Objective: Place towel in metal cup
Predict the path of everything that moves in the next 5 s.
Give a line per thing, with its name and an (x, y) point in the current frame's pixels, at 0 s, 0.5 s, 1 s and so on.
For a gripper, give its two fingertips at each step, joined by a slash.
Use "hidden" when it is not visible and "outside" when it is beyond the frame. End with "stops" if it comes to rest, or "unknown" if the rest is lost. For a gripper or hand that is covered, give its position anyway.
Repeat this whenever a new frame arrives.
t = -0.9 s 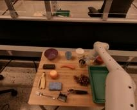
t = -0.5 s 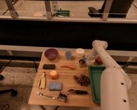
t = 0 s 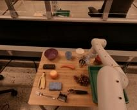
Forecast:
small gray-blue towel: (86, 59) (87, 59) (87, 60) (85, 59) (84, 59) (85, 59) (88, 58) (86, 58) (83, 59) (82, 60) (82, 61)
robot's right gripper: (90, 64)/(85, 56) (90, 62)/(85, 54) (90, 64)/(86, 56) (89, 61)/(87, 58) (87, 61)/(87, 60) (87, 60)/(87, 60) (89, 57)/(88, 56) (88, 55)/(88, 54) (85, 58)/(85, 57) (84, 57)/(83, 56) (83, 58)/(83, 57)

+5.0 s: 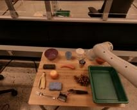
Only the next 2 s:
robot's right gripper: (83, 58)/(83, 57) (82, 58)/(82, 58) (79, 58)/(79, 57) (80, 57)/(80, 57) (81, 58)/(81, 57)

